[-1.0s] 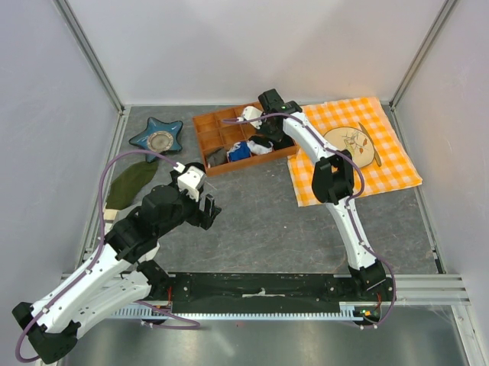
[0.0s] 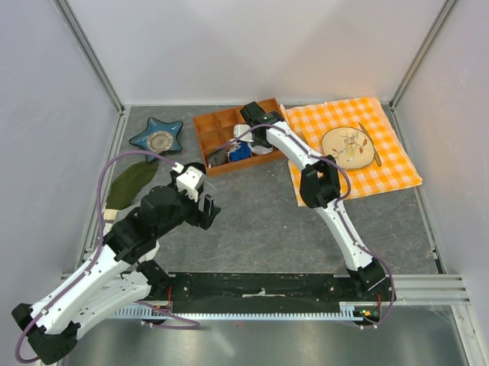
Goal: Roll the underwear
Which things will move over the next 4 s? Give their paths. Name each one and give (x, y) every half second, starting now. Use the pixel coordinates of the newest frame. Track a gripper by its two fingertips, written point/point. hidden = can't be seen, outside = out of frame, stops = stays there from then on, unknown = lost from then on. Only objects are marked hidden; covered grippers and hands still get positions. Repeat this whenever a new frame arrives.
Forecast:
robot's right gripper: (279, 141)/(279, 141) (279, 144)/(279, 137) (281, 153)/(282, 140) (282, 156)/(284, 143) (287, 146)/(289, 140) (283, 146)/(283, 145) (280, 152)/(280, 152) (283, 144)/(285, 141) (312, 134)/(335, 118)

